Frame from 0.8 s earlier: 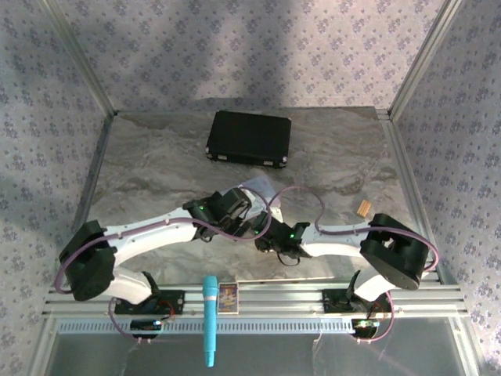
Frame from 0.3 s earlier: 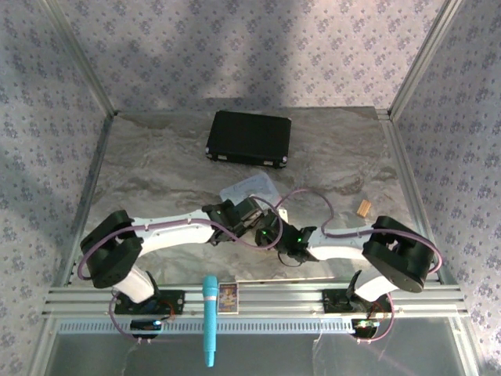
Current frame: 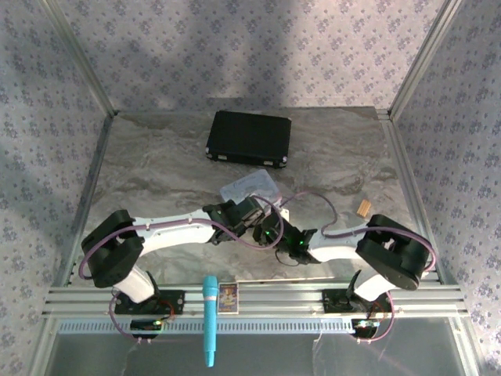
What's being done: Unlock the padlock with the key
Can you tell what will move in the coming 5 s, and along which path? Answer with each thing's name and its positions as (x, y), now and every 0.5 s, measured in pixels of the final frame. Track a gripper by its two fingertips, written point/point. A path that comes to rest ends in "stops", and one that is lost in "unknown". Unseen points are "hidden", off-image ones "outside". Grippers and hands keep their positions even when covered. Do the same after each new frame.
light blue and pink tin box: (250, 191) (248, 188) (246, 186) (247, 185) (249, 184) (257, 186) (260, 187) (260, 187) (260, 187) (254, 186) (249, 184)
small brass padlock: hidden hidden (258, 226) (263, 223) (271, 218) (276, 216) hidden hidden (291, 217) (292, 215) (299, 217)
robot's left gripper: (230, 209)/(240, 221) (232, 209)/(241, 220) (232, 208)/(240, 220) (234, 207)/(241, 219) (236, 207)/(243, 219) (233, 217)/(239, 229) (256, 195)/(273, 217) (258, 204)/(267, 216) (259, 206)/(266, 217) (247, 202)/(255, 213) (243, 201)/(252, 212)
robot's right gripper: (257, 231)/(263, 233) (253, 224)/(258, 227) (253, 221)/(258, 224) (265, 213)/(269, 215) (269, 208)/(273, 211) (279, 209)/(283, 212) (280, 212)/(285, 215) (281, 212)/(285, 215) (284, 207)/(288, 211) (290, 211)/(295, 214) (296, 216)/(301, 219)

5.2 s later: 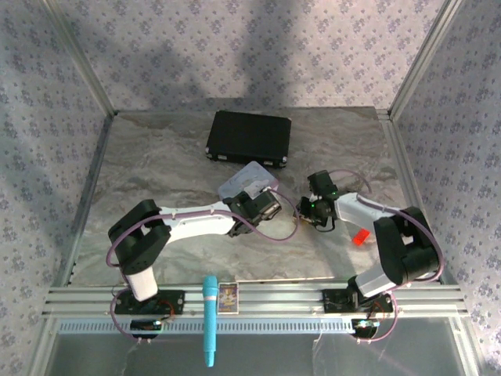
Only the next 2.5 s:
light blue and pink tin box: (248, 184) (244, 184) (239, 184) stops
small metal key: (300, 223) (305, 227) (311, 227) stops
robot's left gripper: (241, 200)/(251, 212) (226, 195)/(244, 214) (201, 192)/(223, 207) (187, 195)/(213, 206) (180, 194)/(207, 199) (128, 188)/(158, 178)
robot's right gripper: (298, 217)/(304, 220) (300, 219)/(312, 222) (307, 223)/(323, 224) (299, 214)/(323, 215) (309, 201)/(337, 207) (335, 182)/(363, 188)

